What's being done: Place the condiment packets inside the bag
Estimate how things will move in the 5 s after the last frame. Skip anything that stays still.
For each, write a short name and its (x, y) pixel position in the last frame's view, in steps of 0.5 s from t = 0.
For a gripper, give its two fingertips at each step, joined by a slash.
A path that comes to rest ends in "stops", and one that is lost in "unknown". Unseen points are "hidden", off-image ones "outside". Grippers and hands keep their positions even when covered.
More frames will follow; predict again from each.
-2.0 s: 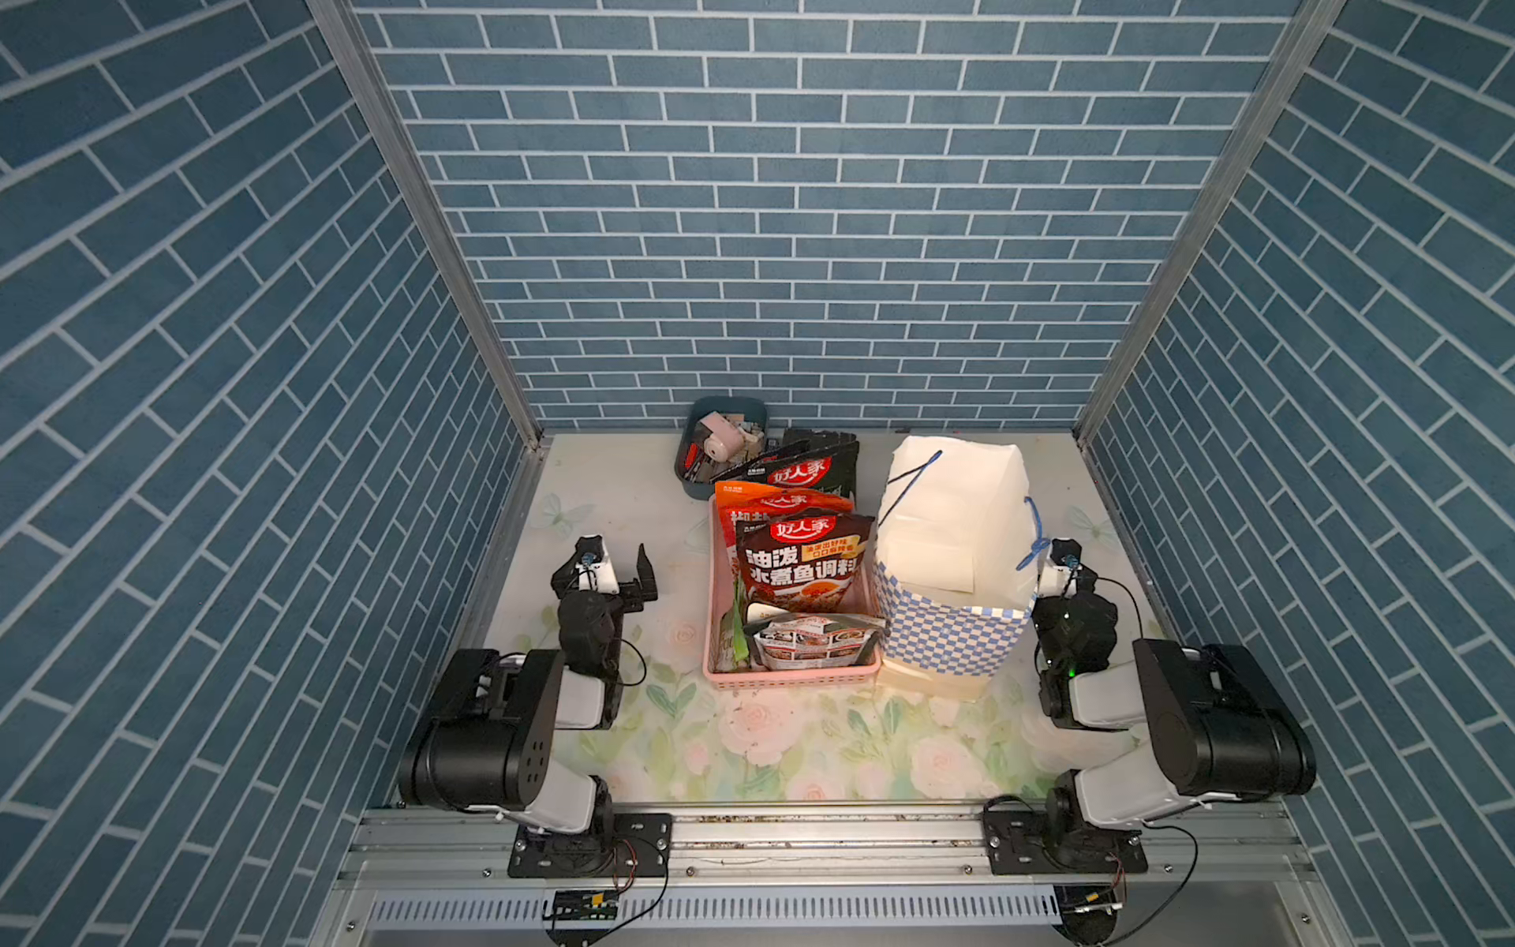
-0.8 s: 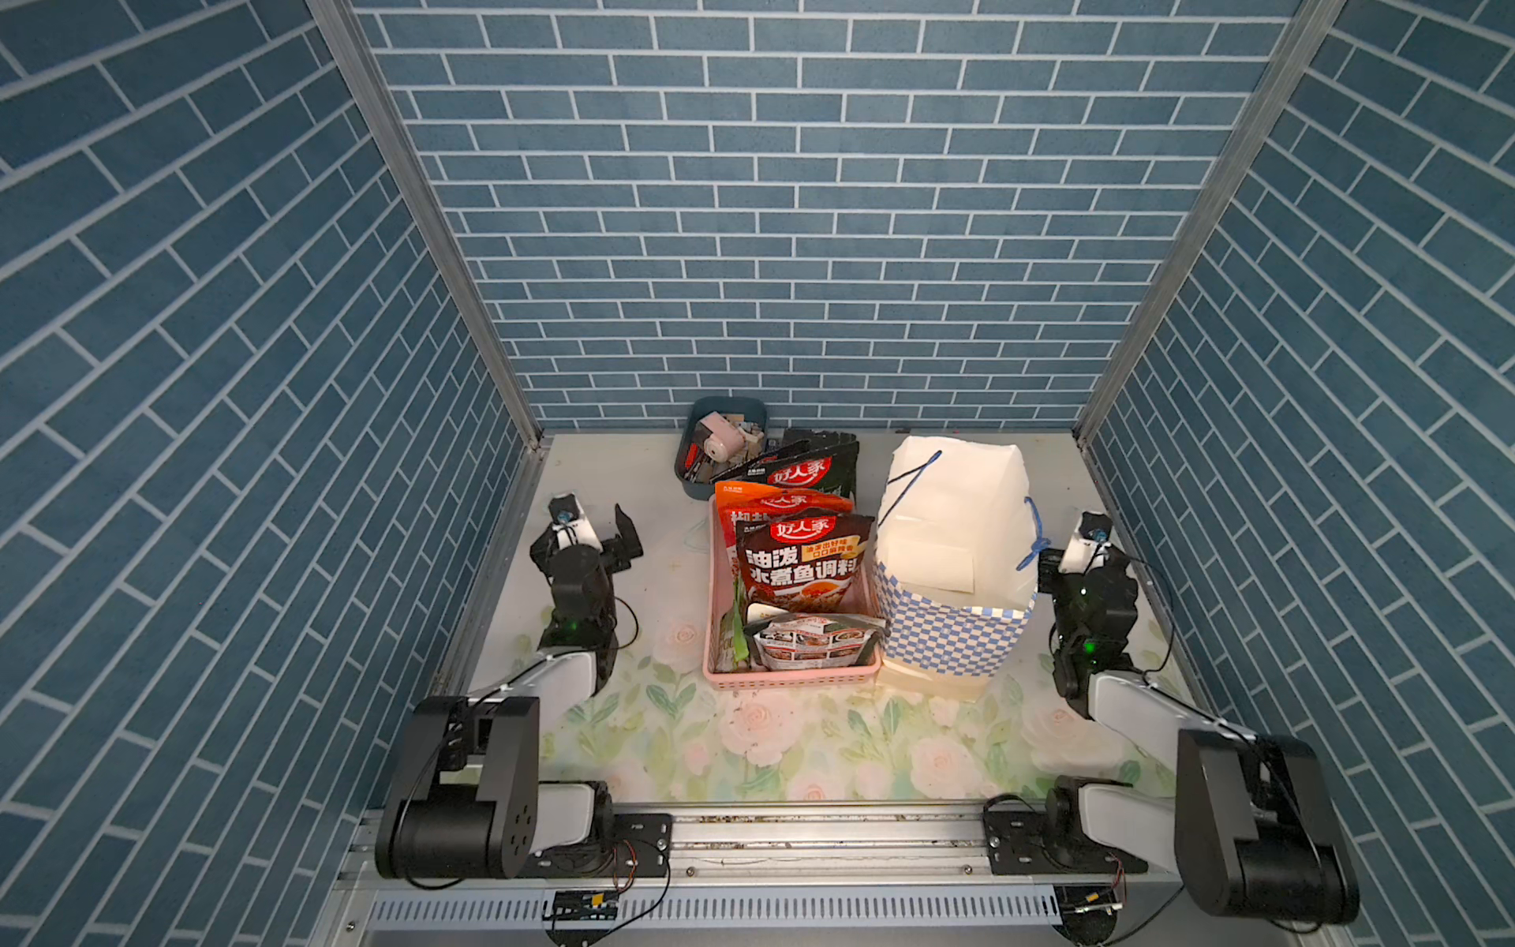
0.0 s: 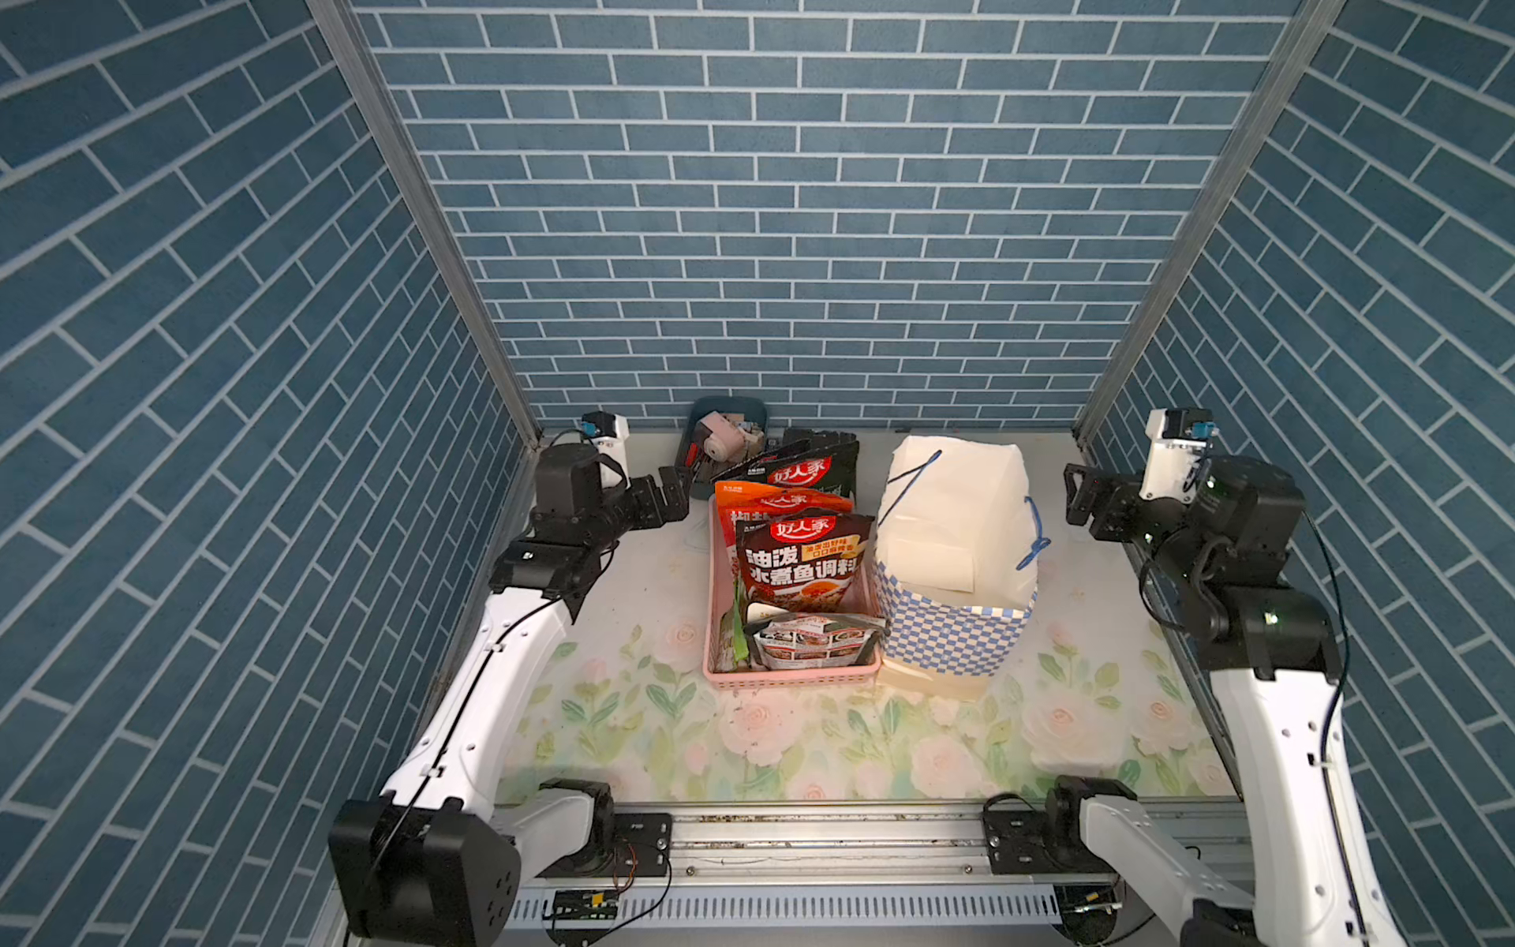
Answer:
blue checkered paper bag: (956, 556) (956, 556) (958, 557) (966, 564) (979, 577) (971, 584) (1016, 620) (1049, 639) stops
robot's left gripper: (631, 481)/(688, 474) (636, 487)/(695, 483) (644, 494)/(701, 491) (646, 495)/(702, 492) (645, 495)/(702, 493) (643, 494)/(700, 492) (635, 491)/(693, 486) (682, 479)/(740, 487) (723, 465)/(786, 483) (649, 453)/(723, 456) (642, 456)/(716, 456)
robot's right gripper: (1067, 469)/(1133, 476) (1025, 530)/(1073, 541) (994, 536)/(1037, 545) (1029, 550)/(1030, 551) (1026, 572)/(1028, 572) (1028, 555)/(1079, 556) (1046, 521)/(1104, 519) (1039, 548)/(1093, 550) (1050, 523)/(1104, 528) (994, 530)/(1021, 508) (1059, 485)/(1103, 494)

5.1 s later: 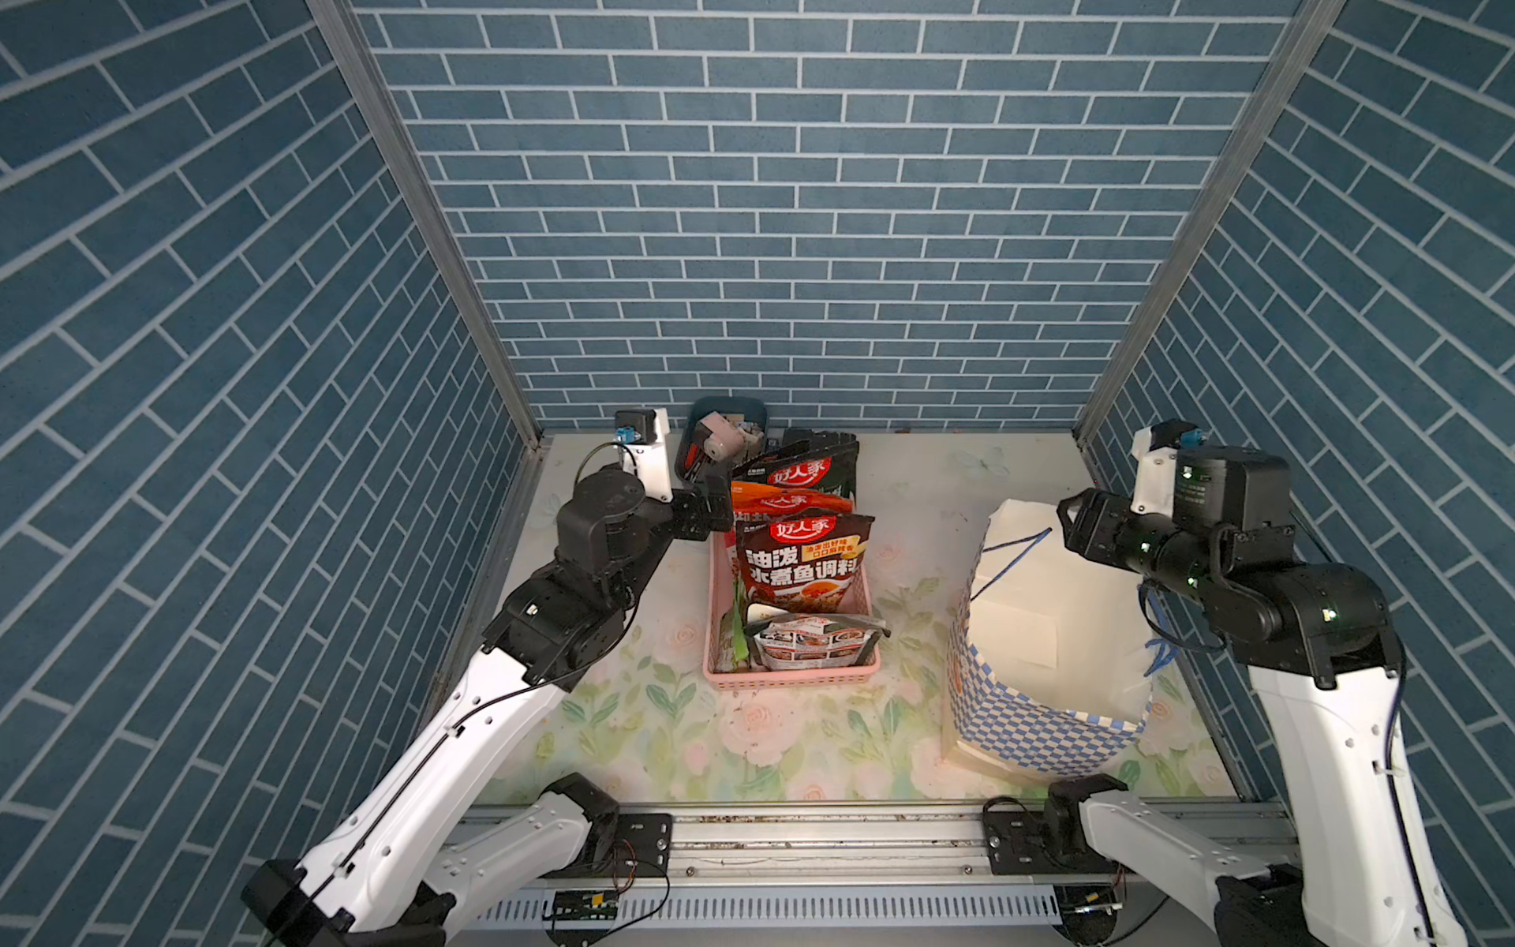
blue checkered paper bag: (1051, 639) (1051, 639) (1051, 639) (1051, 639) (1041, 639) (1036, 636) (1016, 521) (900, 444) (726, 438) (585, 432) (594, 434)
robot's left gripper: (658, 456)/(731, 462) (913, 496)/(971, 546) (957, 546)/(1013, 591) (966, 558)/(997, 579) (970, 569)/(985, 579) (978, 567)/(980, 569) (943, 434)/(945, 435) (778, 266)/(781, 265) (495, 287)/(498, 285) (489, 389)/(492, 387) (487, 392)/(490, 391)
robot's right gripper: (1061, 506)/(1106, 518) (1133, 528)/(1191, 553) (1142, 544)/(1198, 571) (1140, 548)/(1196, 575) (1144, 548)/(1199, 575) (1147, 552)/(1200, 579) (1172, 528)/(1217, 548) (1116, 507)/(1155, 518) (914, 544)/(944, 549) (851, 576)/(877, 577) (865, 588)/(867, 589)

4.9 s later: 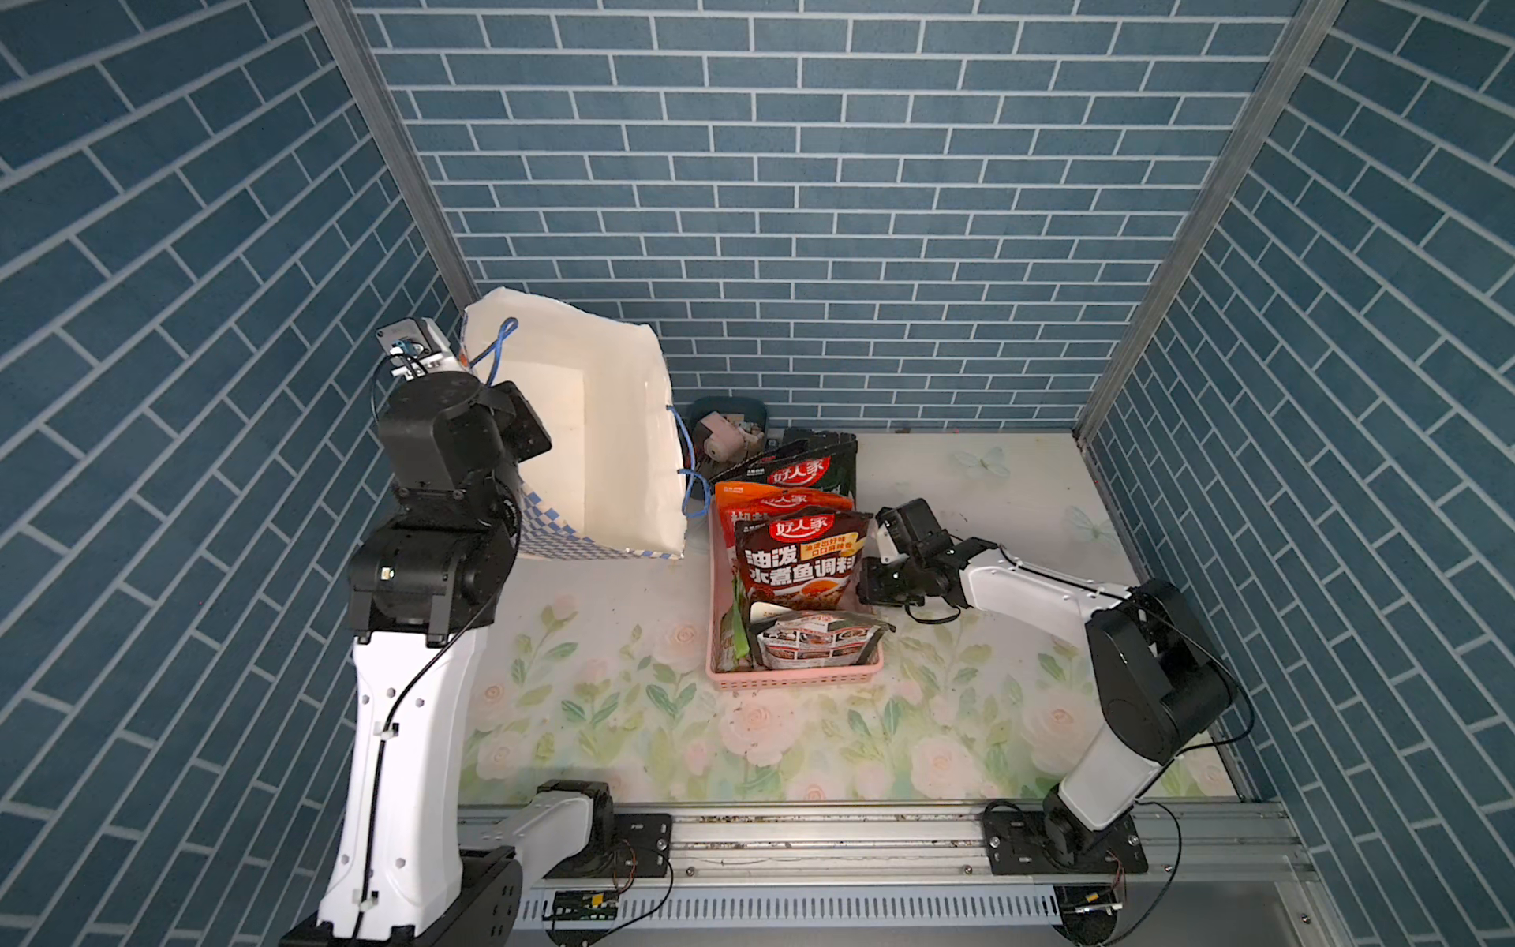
blue checkered paper bag: (578, 429) (658, 457) (738, 514) (774, 543) (781, 553) stops
pink plastic basket: (795, 599) (902, 592) (932, 595) (944, 597) stops
dark green condiment packet: (819, 639) (928, 637) (960, 640) (974, 642) (975, 642) (975, 642) (975, 642) (973, 639) (971, 625) (969, 620) (963, 640)
white and green condiment packet: (810, 625) (921, 618) (955, 623) (968, 625) (968, 625) (968, 625) (968, 625) (968, 625) (966, 604) (965, 600) (963, 625)
dark red condiment packet: (802, 563) (914, 559) (946, 560) (959, 561) stops
orange condiment packet: (781, 526) (897, 514) (933, 514) (947, 514) stops
black condiment packet: (798, 490) (923, 485) (957, 487) (971, 488) stops
robot's left gripper: (480, 391)/(483, 390) (577, 401)/(580, 400) (678, 454)/(679, 453) (712, 517)/(713, 516) stops
robot's right gripper: (858, 591)/(860, 591) (968, 597)/(971, 598) (1009, 598)/(1018, 600) (1021, 558)/(1058, 567) (953, 506)/(986, 485) (933, 598)/(962, 579) (962, 638)/(999, 624) (949, 626)/(986, 610) (977, 601)/(978, 601) (966, 599)/(972, 597) (964, 655)/(998, 644)

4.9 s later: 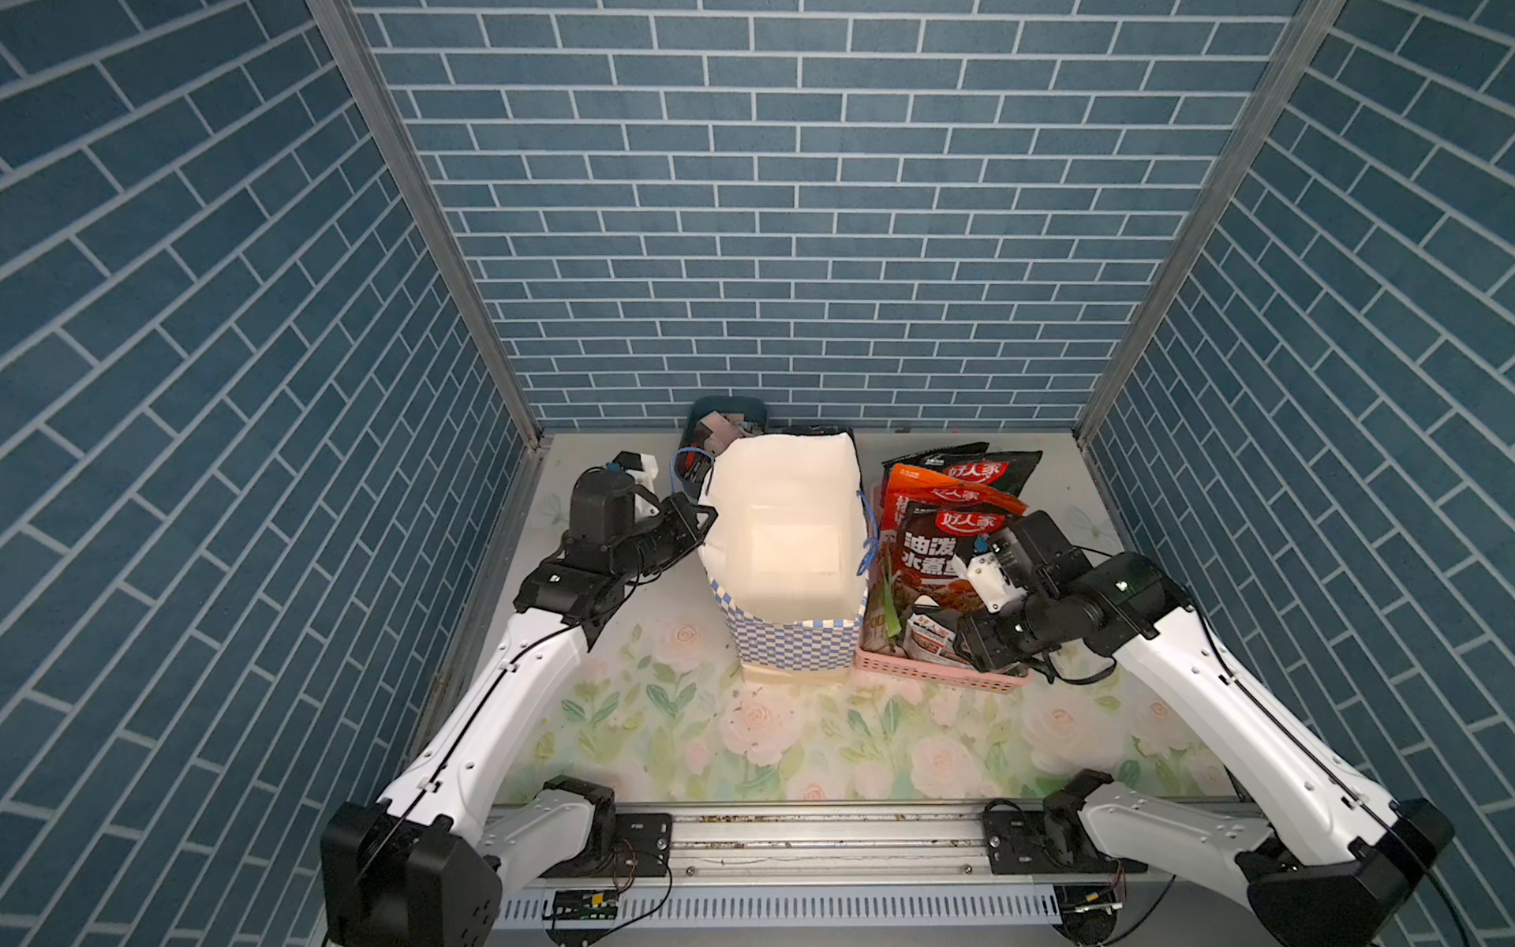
dark green condiment packet: (963, 639) (962, 642) (961, 644) (960, 643) (956, 647) (954, 649) (957, 648) (960, 625) (966, 529) (921, 457) (848, 428)
white and green condiment packet: (963, 625) (963, 626) (963, 627) (963, 629) (961, 638) (961, 642) (961, 641) (962, 631) (965, 591) (967, 575) (968, 573)
robot's right gripper: (957, 649)/(990, 637) (974, 637)/(1010, 626) (957, 676)/(987, 661) (944, 647)/(983, 623) (938, 667)/(971, 639) (944, 681)/(972, 657) (946, 673)/(984, 641) (981, 642)/(981, 642) (1008, 517)/(1009, 517) (949, 384)/(950, 383) (859, 307)/(859, 306)

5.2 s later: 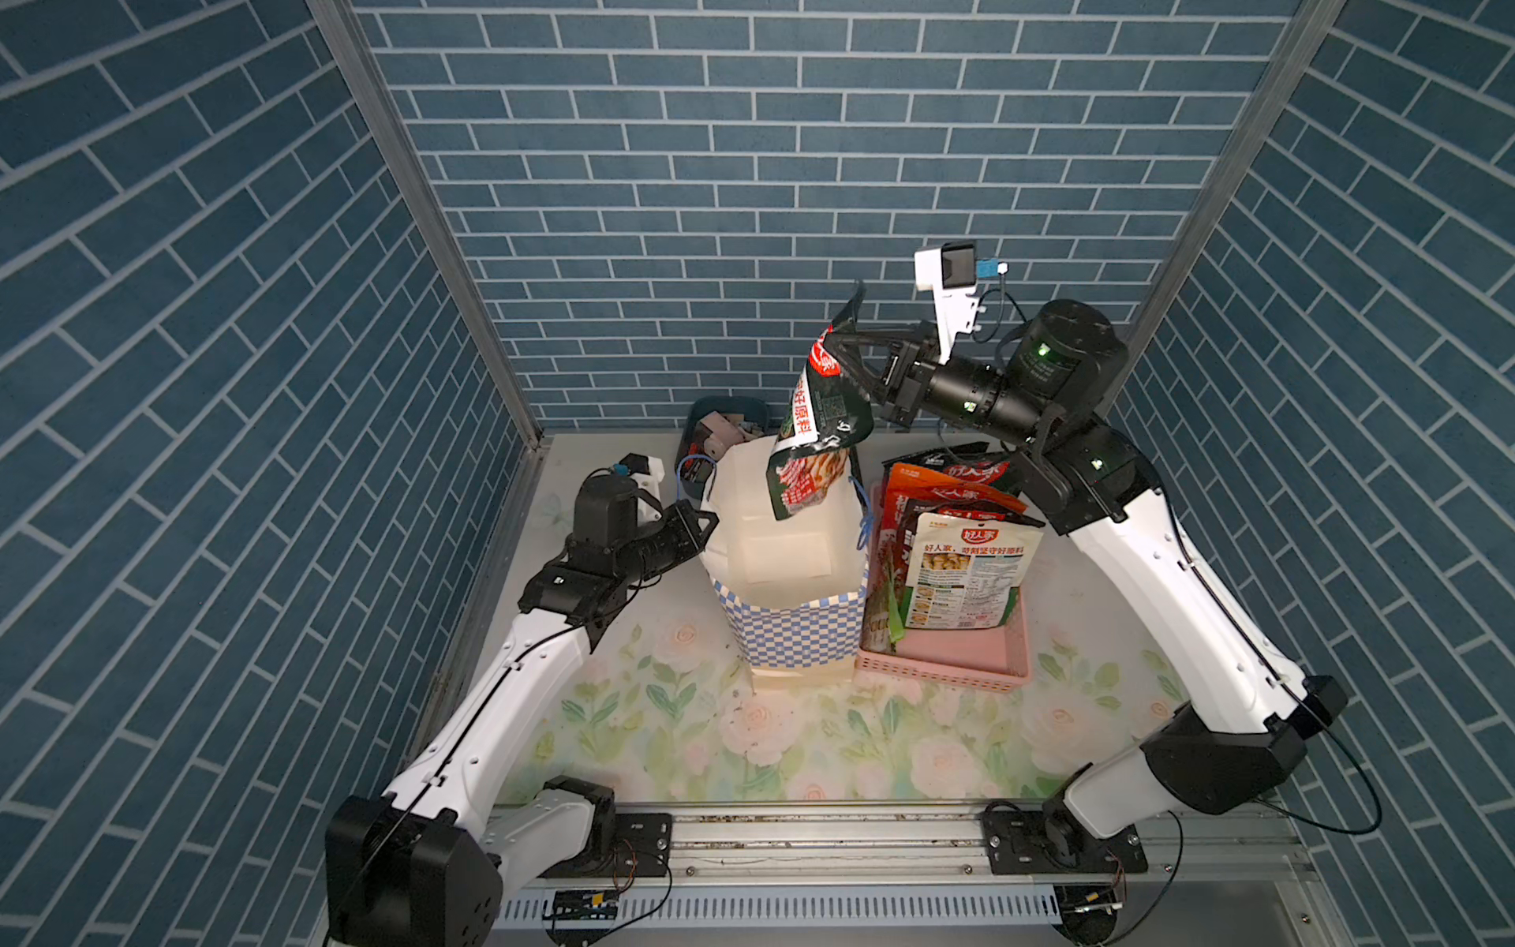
dark green condiment packet: (819, 424) (820, 466) (821, 508) (821, 503) (819, 515) stops
white and green condiment packet: (968, 573) (968, 573) (968, 573) (968, 573) (968, 573) (968, 573) (968, 573) (968, 572) (964, 569) (967, 530) (972, 483)
robot's right gripper: (824, 341)/(824, 340) (800, 436)/(801, 436) (806, 455)/(807, 455) (812, 457)/(813, 456) (810, 483)/(811, 483) (802, 486)/(816, 484) (858, 449)/(895, 429) (955, 567)/(993, 525) (963, 548)/(991, 500) (974, 559)/(982, 542) (988, 510)/(989, 508)

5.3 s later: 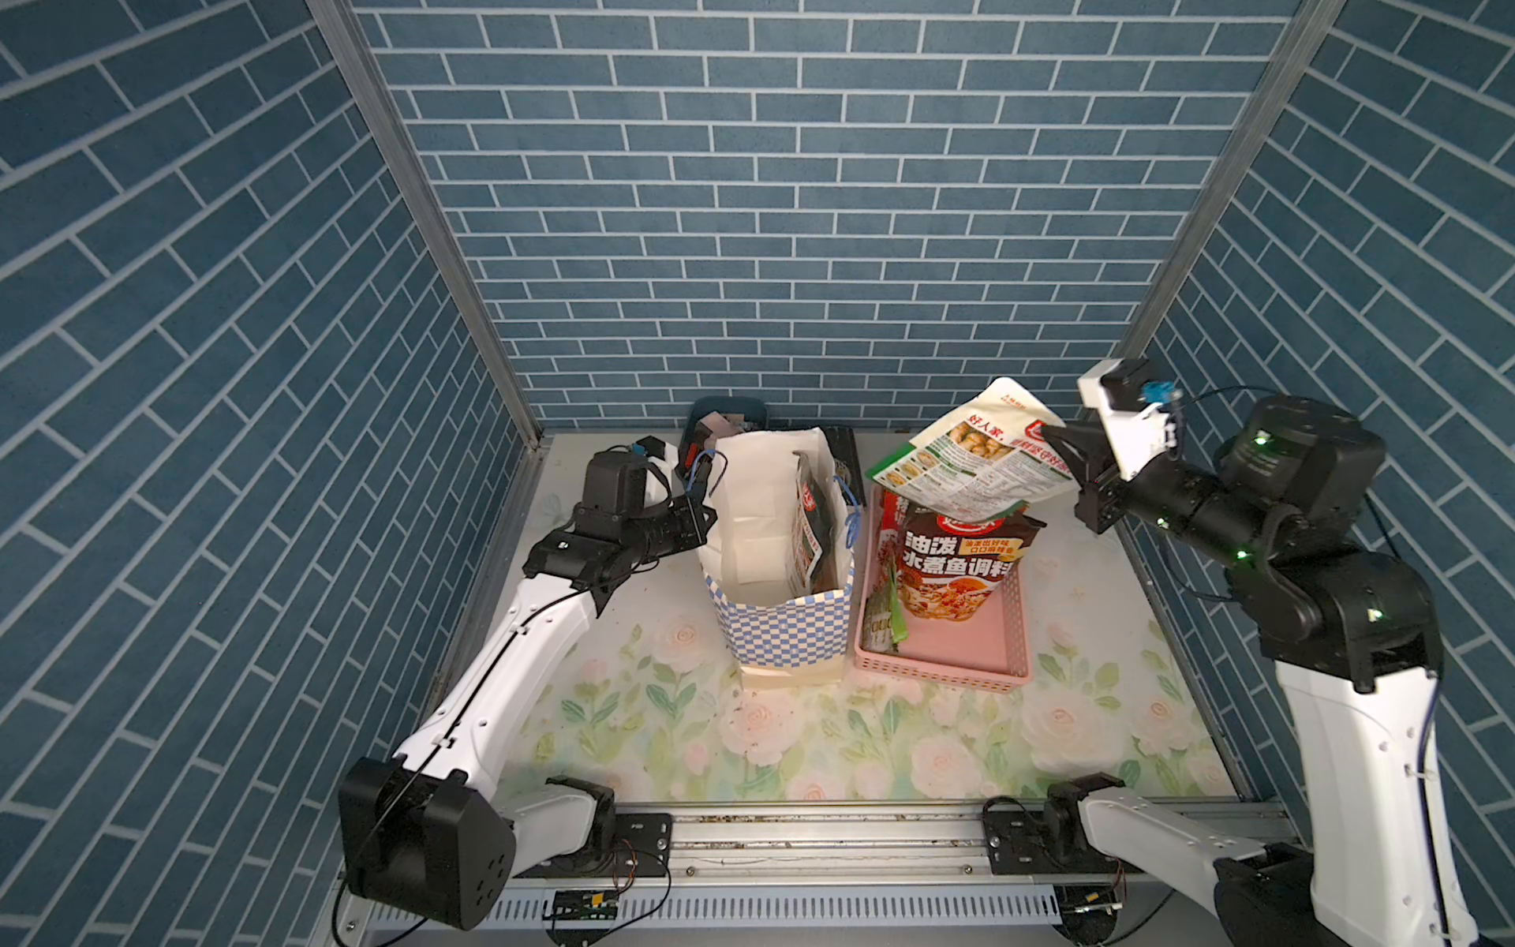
white and green condiment packet: (975, 455) (878, 457) (746, 426) (781, 484) (783, 501) (831, 495) (811, 502) (809, 515) stops
robot's right gripper: (1042, 429)/(1043, 428) (900, 351)/(901, 350) (807, 371)/(808, 370) (804, 420)/(805, 420) (821, 441)/(822, 442) (859, 439)/(860, 439) (806, 455)/(807, 456) (810, 472)/(811, 473) (807, 489)/(813, 490) (814, 450)/(834, 449) (964, 515)/(987, 487)

